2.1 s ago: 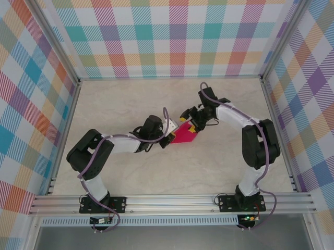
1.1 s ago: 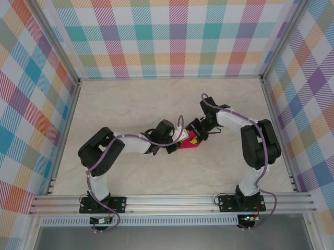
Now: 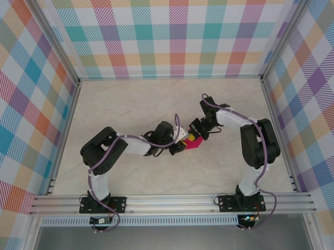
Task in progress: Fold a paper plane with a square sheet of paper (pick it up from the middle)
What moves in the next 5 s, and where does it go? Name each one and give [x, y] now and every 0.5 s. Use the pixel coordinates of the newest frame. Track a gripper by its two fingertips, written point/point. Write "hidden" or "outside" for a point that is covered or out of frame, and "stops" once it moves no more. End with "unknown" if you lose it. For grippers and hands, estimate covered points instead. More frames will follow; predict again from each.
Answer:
robot's right gripper: [188, 138]/[188, 138] [188, 137]/[188, 137] [188, 137]/[188, 137] [187, 131]/[194, 138] [194, 129]/[201, 136] [192, 135]/[198, 141] stops

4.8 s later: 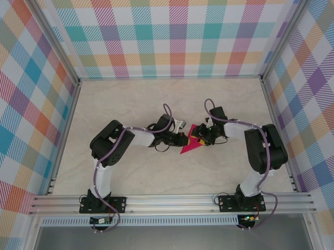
robot's left gripper: [189, 142]/[189, 142] [185, 141]/[188, 141] [186, 137]/[187, 137] [188, 141]/[188, 141] [187, 141]/[187, 141] [186, 142]/[186, 142] [186, 142]/[186, 142] [186, 140]/[187, 140] [188, 139]/[189, 139] [190, 141]/[190, 141] [189, 136]/[190, 136]

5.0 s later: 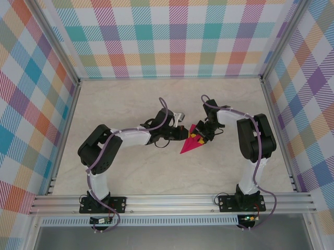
robot's left gripper: [189, 136]/[189, 136] [192, 143]/[192, 143] [189, 143]/[189, 143] [188, 143]/[188, 143] [188, 143]/[188, 143] [187, 143]/[187, 143] stops
robot's right gripper: [193, 139]/[198, 143] [193, 139]/[198, 143] [193, 139]/[198, 143] [193, 139]/[198, 143] [193, 139]/[198, 143] [193, 137]/[198, 142] [193, 128]/[197, 131] [189, 135]/[191, 136] [190, 138]/[191, 139] [197, 133]/[198, 133] [201, 124]/[202, 124]

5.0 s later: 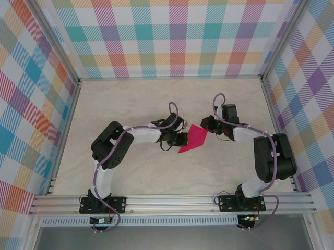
robot's left gripper: [185, 144]/[186, 144] [185, 145]/[185, 145] [185, 145]/[185, 145] [185, 145]/[185, 145] [185, 145]/[185, 145] [185, 145]/[185, 145] [184, 142]/[185, 142] [189, 142]/[189, 142] [188, 145]/[188, 145] [186, 147]/[186, 147] [181, 152]/[182, 152]
robot's right gripper: [200, 124]/[201, 124] [194, 136]/[195, 136] [197, 134]/[197, 134] [204, 128]/[204, 128] [203, 123]/[204, 123] [190, 136]/[190, 136] stops

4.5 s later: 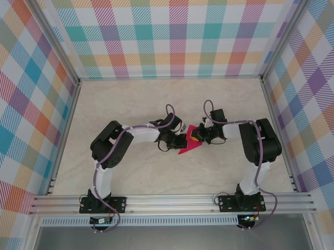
red folded paper: [191, 139] [190, 138] [188, 138] [187, 138] [184, 138] stops
robot's left gripper: [186, 147]/[186, 147] [182, 152]/[182, 152] [177, 155]/[177, 155] [181, 142]/[181, 142] [176, 147]/[176, 147] [176, 148]/[176, 148] [175, 148]/[176, 148] [175, 149]/[175, 149] [174, 149]/[174, 149] [176, 148]/[176, 148] [179, 142]/[180, 142]
robot's right gripper: [191, 137]/[191, 137] [191, 137]/[191, 137] [191, 137]/[191, 137] [183, 136]/[184, 136] [182, 136]/[182, 136] [177, 138]/[178, 139] [179, 143]/[179, 143] [190, 129]/[190, 129] [198, 119]/[199, 119] [184, 134]/[184, 134] [183, 136]/[184, 136]

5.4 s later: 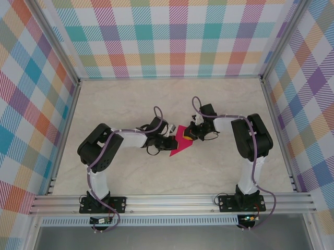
red folded paper: [182, 140] [182, 139] [183, 139] [183, 139] [182, 138] [181, 137] [180, 131] [172, 115] [169, 109] [171, 110] [164, 116]
robot's left gripper: [177, 147]/[177, 147] [165, 156]/[165, 156] [150, 129]/[164, 128] [139, 127]/[157, 124] [140, 128]/[157, 124] [142, 131]/[158, 126] [147, 130]/[159, 121] [158, 120]/[165, 110] [163, 113]/[166, 108] [165, 112]/[165, 111] [160, 117]/[160, 117]
robot's right gripper: [184, 136]/[184, 137] [183, 135]/[184, 136] [187, 125]/[194, 131] [184, 131]/[190, 137] [180, 129]/[185, 134] [176, 132]/[179, 134] [177, 125]/[178, 125] [170, 105]/[171, 105] [168, 105]/[169, 106] [168, 106]/[169, 108] [175, 107]/[181, 113]

